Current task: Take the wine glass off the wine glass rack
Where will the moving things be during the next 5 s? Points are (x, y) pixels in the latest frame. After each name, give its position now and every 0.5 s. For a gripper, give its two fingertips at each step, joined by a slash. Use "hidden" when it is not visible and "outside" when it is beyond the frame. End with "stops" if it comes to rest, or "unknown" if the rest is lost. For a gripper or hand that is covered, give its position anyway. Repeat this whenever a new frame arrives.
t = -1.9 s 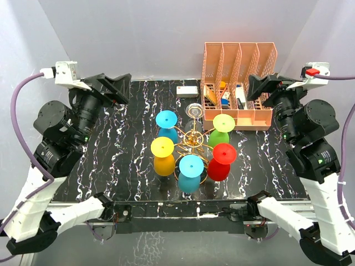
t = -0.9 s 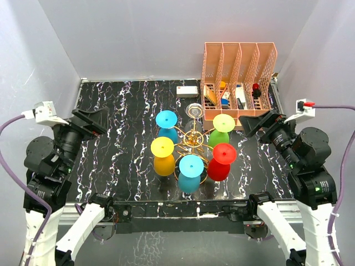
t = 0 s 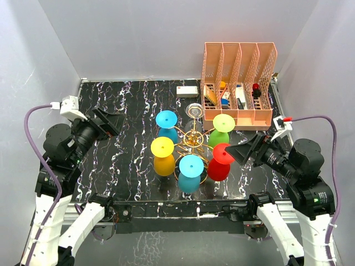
red wine glass: (221, 164) (221, 164) (222, 162) (224, 159) (225, 157) (227, 156) (222, 158) stops
robot's right gripper: (226, 146)/(238, 146) (224, 151)/(234, 150) (226, 150)/(231, 149) (227, 148)/(230, 147) (228, 146)/(230, 146) (227, 144)/(228, 144) (224, 143)/(224, 144) (221, 143)/(221, 144) stops

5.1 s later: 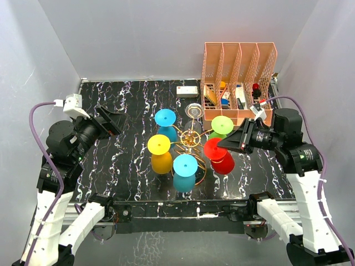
red wine glass: (220, 157) (217, 158) (215, 159) (214, 159) (213, 159) (212, 158) (216, 157) (216, 160) (211, 165) (210, 169) (219, 173)
robot's left gripper: (109, 117)/(127, 113) (109, 117)/(126, 113) (109, 117)/(126, 113) (108, 118)/(126, 114) (107, 118)/(125, 114) (106, 119)/(124, 115) (105, 119)/(123, 116) (100, 120)/(120, 117) stops
robot's right gripper: (218, 143)/(218, 144) (213, 144)/(213, 145) (210, 146)/(210, 146) (208, 145)/(209, 145) (207, 146)/(207, 146) (206, 144)/(207, 144) (209, 141)/(210, 141) (208, 143)/(209, 143) (199, 147)/(199, 148) (201, 148)/(202, 148) (207, 160)/(208, 161)

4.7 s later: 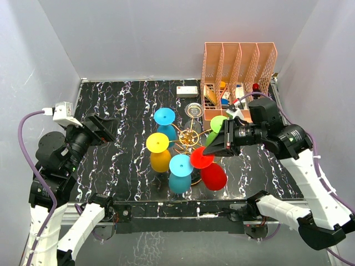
red wine glass: (210, 171) (226, 175) (244, 142) (221, 104) (177, 87) (167, 99) (159, 106) (147, 100) (122, 106) (107, 123) (101, 130)
robot's left gripper: (98, 121)/(118, 118) (99, 121)/(119, 118) (107, 116)/(125, 113) (126, 106)/(136, 103) (146, 100)/(141, 101) (147, 103)/(135, 108) (140, 112)/(139, 112) (137, 111)/(137, 112) (109, 101)/(109, 101) (108, 128)/(109, 128) (107, 127)/(108, 127)
robot's right gripper: (203, 152)/(204, 153) (214, 167)/(215, 167) (249, 141)/(250, 140) (223, 75)/(223, 75) (205, 76)/(204, 76) (199, 83)/(197, 84) (192, 88)/(190, 89) (213, 91)/(203, 93) (255, 87)/(263, 94) (255, 102)/(272, 115) (244, 117)/(266, 128)

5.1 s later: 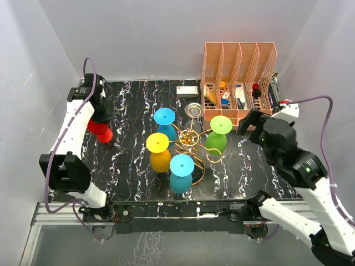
red wine glass: (99, 129) (97, 123) stops
robot's left gripper: (106, 124)/(106, 124) (103, 117)/(104, 117) (100, 117)/(106, 115) (98, 102)/(110, 98) (110, 112)/(121, 110) (114, 115)/(125, 114) (117, 117)/(127, 116) stops
robot's right gripper: (242, 120)/(265, 128) (258, 122)/(279, 124) (251, 127)/(272, 128) (238, 131)/(259, 131) (234, 128)/(248, 134) (227, 121)/(237, 132) (220, 118)/(230, 126) (223, 119)/(229, 123) (222, 117)/(225, 119) (221, 116)/(222, 117) (222, 118)/(222, 118)

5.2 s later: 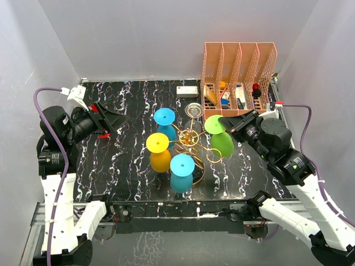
green wine glass: (220, 138) (215, 139) (215, 145) (231, 148) (253, 141) (257, 121) (232, 116) (205, 112) (197, 114) (194, 113) (181, 107)
robot's left gripper: (117, 117)/(127, 116) (117, 117)/(127, 116) (116, 118)/(127, 116) (110, 110)/(125, 106) (120, 90)/(128, 82) (164, 91)/(164, 88) (181, 110)/(173, 111) (184, 114)/(172, 115) (178, 117)/(174, 117) (174, 117)/(173, 117) (173, 108)/(172, 108)
robot's right gripper: (220, 118)/(221, 119) (214, 120)/(214, 121) (214, 127)/(215, 127) (228, 132)/(228, 133) (259, 126)/(260, 127) (272, 111)/(272, 111) (252, 98)/(251, 98) (231, 96)/(230, 96) (229, 98)/(228, 98) (233, 97)/(226, 98) (254, 94)/(256, 98)

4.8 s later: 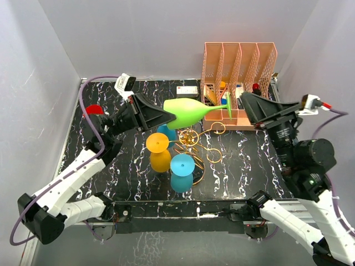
green wine glass: (194, 112) (156, 98) (114, 115) (111, 134) (96, 141) (87, 143) (87, 142) stops
robot's left gripper: (176, 115)/(176, 115) (147, 101)/(148, 101) (108, 121)/(108, 120) (120, 133)/(121, 133) (100, 135)/(100, 135) (90, 138)/(90, 137) (92, 135)/(93, 134) (87, 131)/(95, 126) (100, 114)/(110, 106) (115, 117)/(124, 111) (120, 122)/(130, 118)
robot's right gripper: (243, 91)/(241, 94) (264, 107)/(272, 110) (256, 115)/(268, 118) (239, 121)/(252, 122) (235, 121)/(248, 122) (231, 123)/(244, 124) (228, 122)/(240, 124) (229, 121)/(241, 123) (228, 119)/(240, 121) (208, 98)/(222, 97) (186, 102)/(204, 99)

